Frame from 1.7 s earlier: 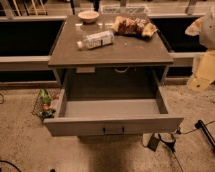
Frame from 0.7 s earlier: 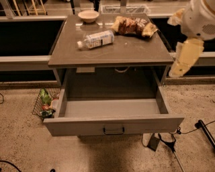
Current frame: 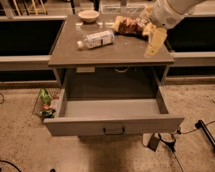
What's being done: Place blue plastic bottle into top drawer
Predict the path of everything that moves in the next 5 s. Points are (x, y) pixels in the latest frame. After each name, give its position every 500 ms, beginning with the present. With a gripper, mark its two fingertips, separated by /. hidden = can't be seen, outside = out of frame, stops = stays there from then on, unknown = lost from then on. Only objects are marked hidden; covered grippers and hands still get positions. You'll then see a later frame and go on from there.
robot gripper with yellow fingers: (147, 56)/(140, 15) (141, 56)/(135, 19) (134, 54)/(129, 19) (125, 51)/(122, 17) (115, 47)/(114, 14) (113, 47)/(113, 14) (104, 45)/(107, 12) (95, 45)/(101, 14) (92, 48)/(99, 21) (92, 50)/(99, 26) (92, 52)/(99, 29)

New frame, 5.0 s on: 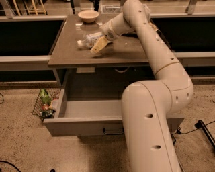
clear plastic bottle with blue-white label: (96, 39) (93, 40) (90, 41) (91, 37) (96, 30) (94, 33) (94, 31) (97, 27) (103, 21) (99, 36) (95, 50)
robot gripper with yellow fingers: (92, 52)/(99, 29) (93, 47)/(97, 30) (93, 42)/(95, 32) (94, 39)/(97, 29) (98, 29)/(100, 19) (96, 31)/(98, 22) (97, 30)/(99, 21) (102, 26)/(105, 16) (111, 21)/(114, 9) (107, 35)/(110, 24) (103, 50)/(105, 40)

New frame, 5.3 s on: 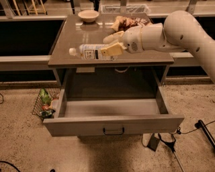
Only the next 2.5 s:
clear plastic bottle with blue-white label: (94, 52) (96, 65) (100, 82) (110, 86) (120, 89) (127, 92)
robot gripper with yellow fingers: (101, 51)/(104, 41) (103, 64)/(106, 53) (107, 81)/(110, 71) (115, 84)/(118, 75) (123, 87)/(126, 80) (129, 88)/(132, 83)

